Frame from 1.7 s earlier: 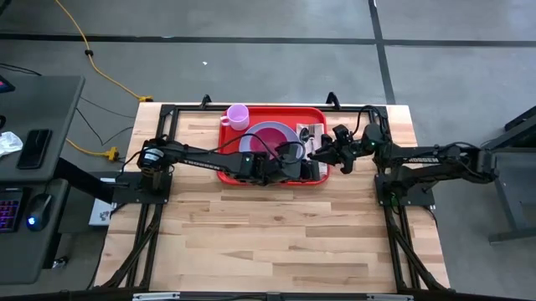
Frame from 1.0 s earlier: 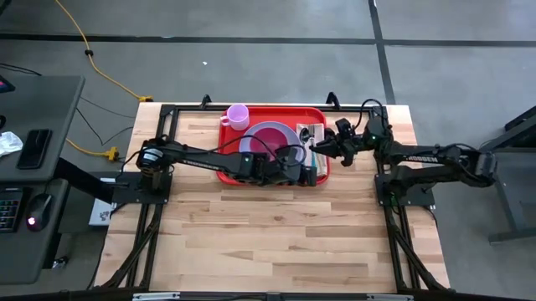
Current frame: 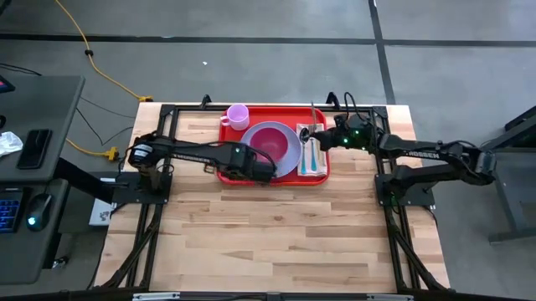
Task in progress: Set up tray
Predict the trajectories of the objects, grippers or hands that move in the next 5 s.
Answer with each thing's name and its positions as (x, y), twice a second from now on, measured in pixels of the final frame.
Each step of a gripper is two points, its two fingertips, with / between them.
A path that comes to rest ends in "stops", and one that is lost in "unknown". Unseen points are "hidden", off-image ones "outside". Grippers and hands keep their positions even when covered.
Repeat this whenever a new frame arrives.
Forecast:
knife with pale yellow handle: (315, 129) (316, 131) (317, 134) (317, 139) (317, 142) (317, 143) (317, 145) stops
robot's left gripper: (234, 170)/(237, 171) (215, 156)/(218, 157) (199, 158)/(202, 158) (201, 162)/(204, 162) stops
robot's right gripper: (311, 134)/(312, 134) (316, 128)/(317, 128) (312, 140)/(313, 140) (312, 145)/(313, 146) (314, 146)/(316, 147) (315, 147)/(317, 147) (314, 147)/(317, 147) (313, 143)/(315, 144) (309, 138)/(311, 138) stops

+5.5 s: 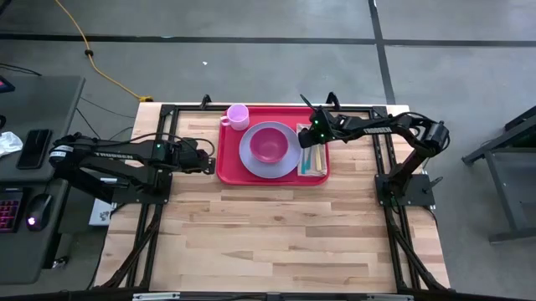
robot's right gripper: (308, 138)/(310, 138) (311, 138)/(313, 137) (311, 133)/(313, 132) (316, 121)/(317, 120) (310, 150)/(311, 149) (304, 157)/(305, 156) (303, 160)/(305, 159) (305, 159)/(306, 158) (306, 162)/(307, 161) stops

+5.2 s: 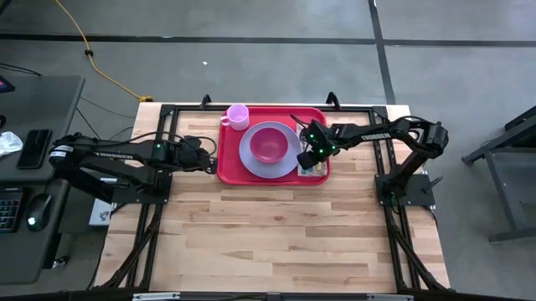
robot's left gripper: (205, 160)/(207, 160) (205, 160)/(207, 160) (205, 161)/(208, 161) (205, 160)/(207, 160) (205, 160)/(208, 160) (205, 160)/(208, 160) (205, 160)/(207, 160) (205, 160)/(208, 160) (202, 150)/(205, 151) (197, 146)/(199, 147) (198, 148)/(199, 148)
robot's right gripper: (308, 164)/(310, 163) (308, 158)/(309, 157) (311, 149)/(313, 148) (313, 145)/(315, 144) (312, 144)/(314, 143) (310, 145)/(312, 144) (309, 146)/(312, 144) (310, 141)/(312, 140) (324, 130)/(325, 129) (342, 121)/(342, 121) (358, 120)/(358, 120)

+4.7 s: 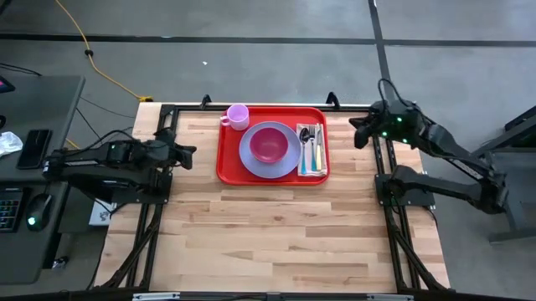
robot's left gripper: (196, 148)/(198, 148) (202, 148)/(203, 149) (211, 153)/(212, 154) (213, 157)/(214, 159) (213, 160)/(214, 161) (216, 162)/(216, 164) (218, 170)/(218, 172) stops
robot's right gripper: (348, 121)/(348, 121) (364, 120)/(364, 120) (373, 125)/(373, 125) (359, 131)/(359, 131) (346, 135)/(346, 135) (344, 137)/(344, 137) (340, 143)/(340, 143) stops

